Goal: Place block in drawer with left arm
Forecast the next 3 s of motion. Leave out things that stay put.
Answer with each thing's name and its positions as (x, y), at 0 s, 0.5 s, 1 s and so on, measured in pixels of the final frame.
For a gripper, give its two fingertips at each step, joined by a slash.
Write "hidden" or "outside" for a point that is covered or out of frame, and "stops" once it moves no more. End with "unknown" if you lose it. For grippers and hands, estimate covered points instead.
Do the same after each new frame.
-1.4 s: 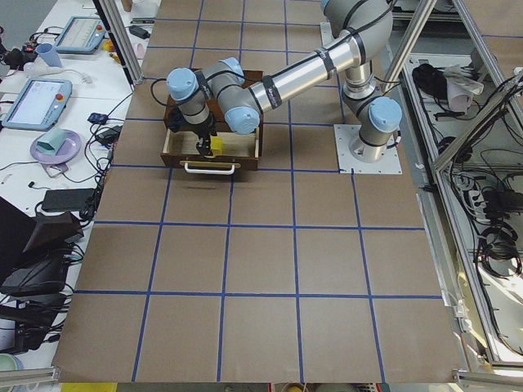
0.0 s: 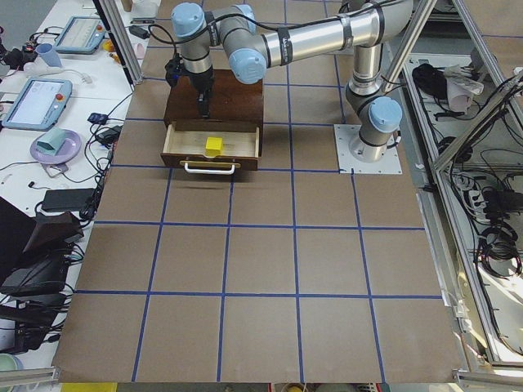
robot's left gripper: (208, 113)/(210, 93) (216, 86)/(218, 68) (233, 78)/(234, 61) (244, 77)/(244, 60) stops

